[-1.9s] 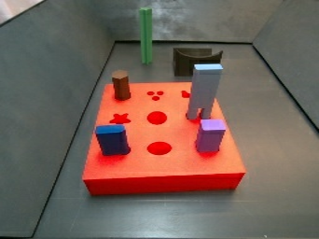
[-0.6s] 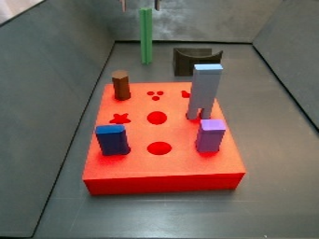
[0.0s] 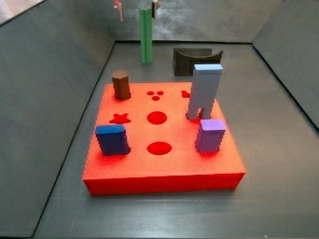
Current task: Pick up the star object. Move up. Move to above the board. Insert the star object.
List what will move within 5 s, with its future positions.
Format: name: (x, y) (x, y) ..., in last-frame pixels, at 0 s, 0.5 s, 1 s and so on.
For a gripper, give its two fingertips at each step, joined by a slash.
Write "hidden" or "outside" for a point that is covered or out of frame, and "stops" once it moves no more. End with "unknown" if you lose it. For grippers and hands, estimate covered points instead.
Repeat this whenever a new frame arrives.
green star peg: (146, 36) (146, 36) (142, 37) (140, 37) (140, 34) (141, 31) (136, 17) (131, 5) (130, 2) (132, 2) (138, 4)
gripper: (153, 18)/(125, 21) (150, 23)/(123, 26) (143, 27)/(131, 28) (144, 27)/(132, 28) (143, 27)/(131, 29) (145, 20)/(132, 22) outside/(128, 1) outside outside outside outside

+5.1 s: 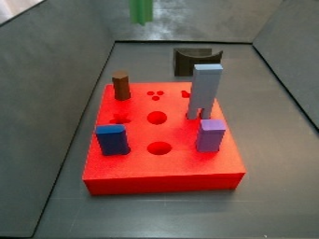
green star peg: (141, 5) (151, 7) (149, 9) (138, 16) (133, 23) (128, 30) (125, 38) (124, 46) (123, 54) (122, 63) (120, 72)
gripper: outside outside outside outside outside (145, 8)/(119, 4) (144, 10)/(118, 6) (143, 32)/(118, 27) (142, 40)/(118, 35) (140, 48)/(117, 43) (138, 57)/(116, 52)

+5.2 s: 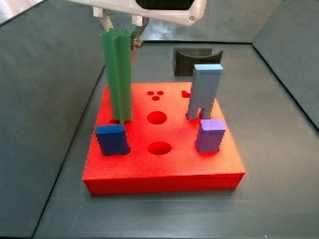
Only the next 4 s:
green star peg: (119, 76) (115, 77) (115, 77) (115, 77) (116, 77) (113, 77) (111, 79) (119, 89) (116, 95)
gripper: (136, 65)/(114, 59) (132, 66)/(111, 60) (131, 67)/(110, 61) (132, 67)/(110, 61) (133, 65)/(111, 60) (129, 66)/(108, 60) (127, 66)/(106, 60) (136, 85)/(116, 80) (131, 93)/(112, 89)

